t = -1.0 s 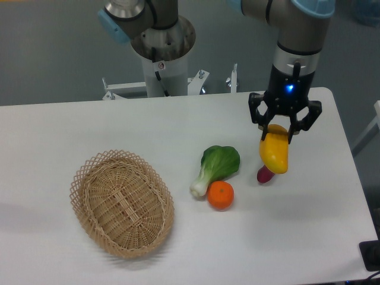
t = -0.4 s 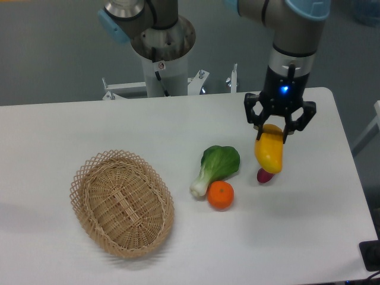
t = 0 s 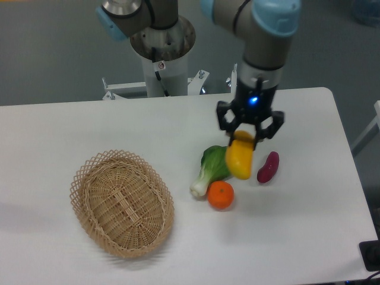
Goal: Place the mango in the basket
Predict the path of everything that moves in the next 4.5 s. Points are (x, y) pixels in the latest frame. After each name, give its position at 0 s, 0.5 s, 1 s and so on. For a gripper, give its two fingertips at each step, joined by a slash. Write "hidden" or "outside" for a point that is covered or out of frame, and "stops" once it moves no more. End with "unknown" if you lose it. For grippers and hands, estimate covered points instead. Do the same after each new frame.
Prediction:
yellow mango: (240, 155) (181, 191) (140, 205) (135, 211) (134, 216) (135, 219) stops
gripper: (248, 145)/(237, 143) (190, 182)/(180, 181) (147, 195)/(137, 193) (140, 204)/(130, 201) (143, 206)/(133, 203) (152, 210)/(122, 200) (157, 209)/(126, 199) (203, 195)/(167, 189) (227, 185)/(190, 177) (241, 179)/(203, 173)

